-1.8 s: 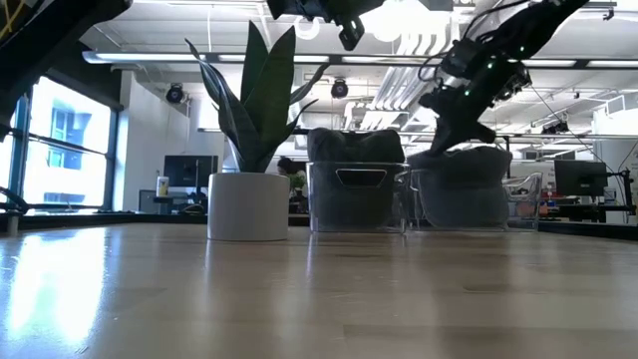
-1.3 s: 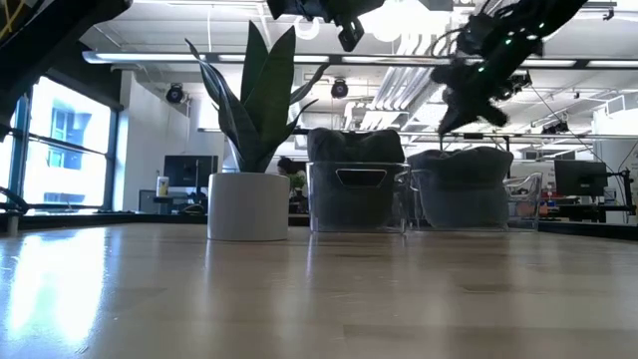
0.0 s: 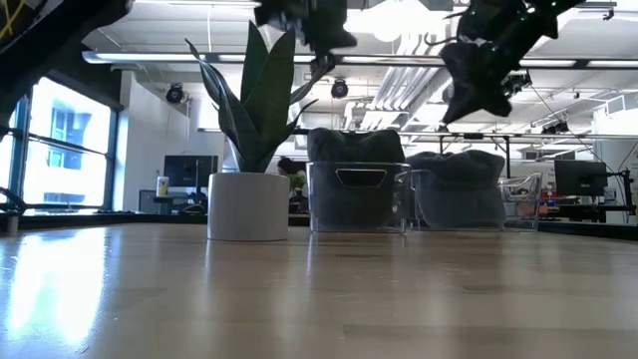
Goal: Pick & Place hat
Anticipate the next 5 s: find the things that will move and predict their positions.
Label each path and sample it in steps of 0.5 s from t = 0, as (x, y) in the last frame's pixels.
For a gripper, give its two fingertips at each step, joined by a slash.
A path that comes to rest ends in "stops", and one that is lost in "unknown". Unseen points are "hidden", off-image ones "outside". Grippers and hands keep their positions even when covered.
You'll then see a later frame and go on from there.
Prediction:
robot's left gripper: (358, 37)/(358, 37) (351, 118)/(351, 118) (346, 128)/(346, 128) (350, 132)/(350, 132) (359, 128)/(359, 128) (350, 81)/(350, 81) (370, 57)/(370, 57) (392, 36)/(392, 36) outside (291, 4)/(291, 4) (261, 14)/(261, 14)
robot's right gripper: (446, 122)/(446, 122) (381, 136)/(382, 136) (382, 140)/(382, 141) (391, 109)/(391, 109) (426, 82)/(426, 83) (454, 14)/(454, 14) (495, 32)/(495, 32) (530, 53)/(530, 53) (506, 85)/(506, 85) (507, 101)/(507, 101) (509, 95)/(509, 95)

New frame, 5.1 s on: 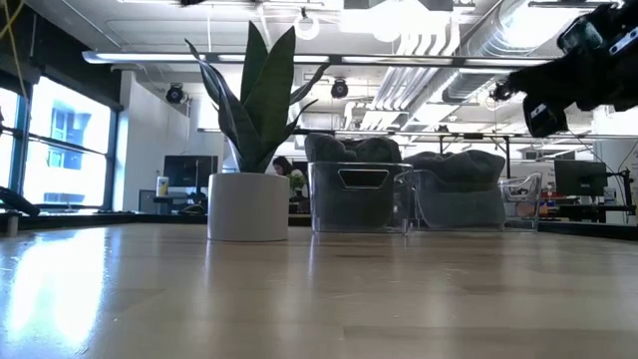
robot's left gripper: (265, 5)/(265, 5) (259, 0)/(259, 0) (266, 27)/(266, 27) (201, 22)/(201, 22) (150, 52)/(150, 52) (150, 77)/(150, 77) (147, 76)/(147, 76) (148, 78)/(148, 78) (165, 90)/(165, 90) stops

